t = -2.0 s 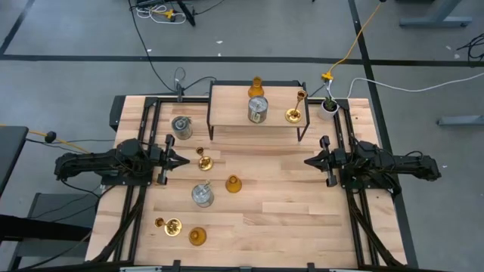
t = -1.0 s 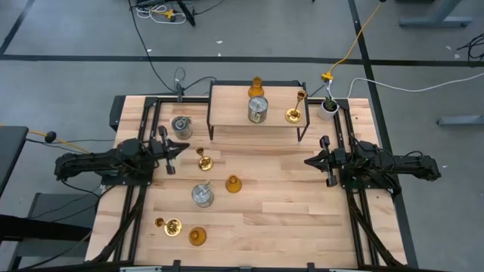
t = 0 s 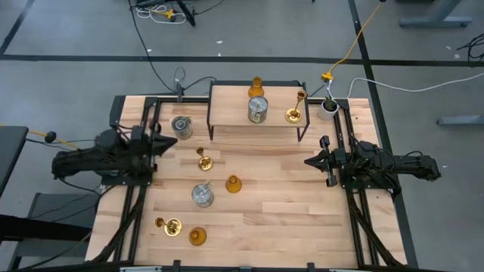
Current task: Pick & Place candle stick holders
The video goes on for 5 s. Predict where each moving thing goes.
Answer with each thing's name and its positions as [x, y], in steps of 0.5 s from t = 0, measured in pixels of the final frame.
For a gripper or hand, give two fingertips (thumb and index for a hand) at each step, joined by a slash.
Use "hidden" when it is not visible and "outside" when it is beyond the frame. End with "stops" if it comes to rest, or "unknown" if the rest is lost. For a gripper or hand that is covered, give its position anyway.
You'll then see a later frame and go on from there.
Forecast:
silver tin candle holder: [258, 110] [258, 110] [258, 110] [258, 110] [258, 110] [258, 110] [258, 110] [258, 110] [257, 109] [253, 107] [249, 106]
robot's left gripper: [177, 139]/[177, 140] [188, 130]/[188, 131] [207, 118]/[207, 119] [222, 103]/[222, 103] [235, 92]/[235, 93] [250, 93]/[251, 93] [257, 99]/[257, 100] [255, 104]/[255, 105] [251, 104]/[251, 104] [246, 98]/[246, 98] [240, 93]/[241, 93]

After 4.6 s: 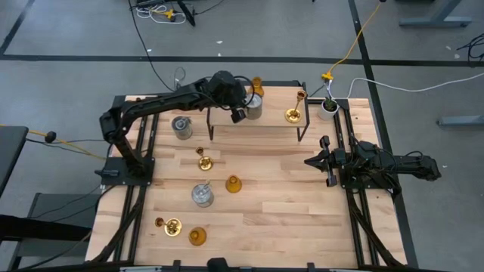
silver tin candle holder: [253, 107] [248, 106] [245, 105] [245, 104] [240, 102] [234, 99] [227, 93] [224, 89] [226, 87] [231, 84] [237, 83]
robot's left gripper: [244, 97]/[245, 97] [240, 93]/[241, 93] [245, 96]/[246, 96] [239, 97]/[239, 97] [234, 95]/[234, 95] [227, 91]/[227, 91] [220, 86]/[220, 86] [214, 81]/[214, 81] stops

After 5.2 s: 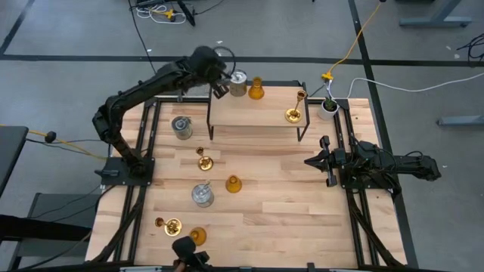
human hand: [191, 269]/[181, 262] outside outside outside [203, 252]/[191, 242] [205, 251]/[194, 240] [210, 248]/[198, 238] [213, 246]/[203, 236] [213, 247]/[203, 238] [214, 249]/[204, 241] [214, 253]/[205, 246]
robot's left gripper: [221, 71]/[221, 71] [232, 65]/[232, 65] [240, 73]/[240, 73] [239, 76]/[240, 77] [230, 66]/[239, 79] [228, 65]/[239, 79] [232, 70]/[243, 84] [235, 70]/[246, 83] [234, 72]/[245, 85] [234, 73]/[244, 85] [236, 76]/[243, 85]

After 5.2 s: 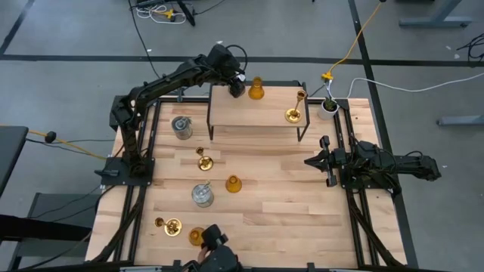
silver tin candle holder: [236, 83] [233, 85] [230, 87] [225, 87] [222, 88] stops
human hand: [215, 254]/[206, 247] [209, 259]/[200, 253] [203, 262]/[195, 255] [198, 264]/[189, 255] [194, 265]/[184, 256] [192, 266]/[181, 256] [190, 267]/[179, 257] [189, 267]/[177, 258] outside outside outside
robot's left gripper: [236, 77]/[243, 85] [234, 82]/[241, 90] [229, 86]/[235, 94] [222, 84]/[229, 92] [219, 83]/[226, 91] [218, 83]/[225, 91] [217, 82]/[228, 94] [213, 78]/[225, 92] [205, 82]/[216, 96] [196, 86]/[206, 102] [195, 93]/[205, 108]

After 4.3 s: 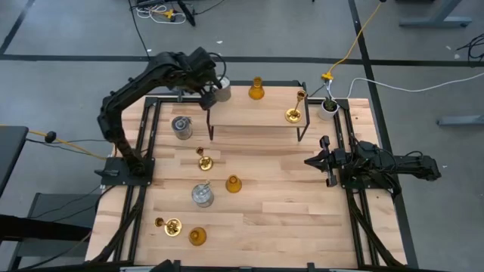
robot's left gripper: [200, 82]/[211, 98] [193, 88]/[204, 103] [191, 100]/[202, 116] [178, 111]/[190, 125] [173, 117]/[184, 131] [173, 113]/[184, 125] [177, 115]/[188, 127] [176, 117]/[187, 129] [176, 117]/[187, 129] stops

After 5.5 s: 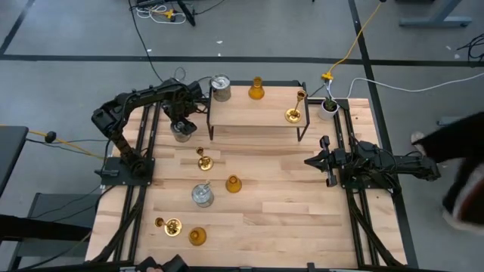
silver tin candle holder: [181, 130] [177, 128] [179, 122] [191, 110] [203, 108] [214, 107] [219, 106] stops
robot's left gripper: [176, 122]/[185, 134] [172, 120]/[182, 132] [174, 113]/[184, 126] [184, 101]/[195, 114] [192, 103]/[201, 118] [205, 97]/[213, 113] [216, 97]/[221, 114] stops

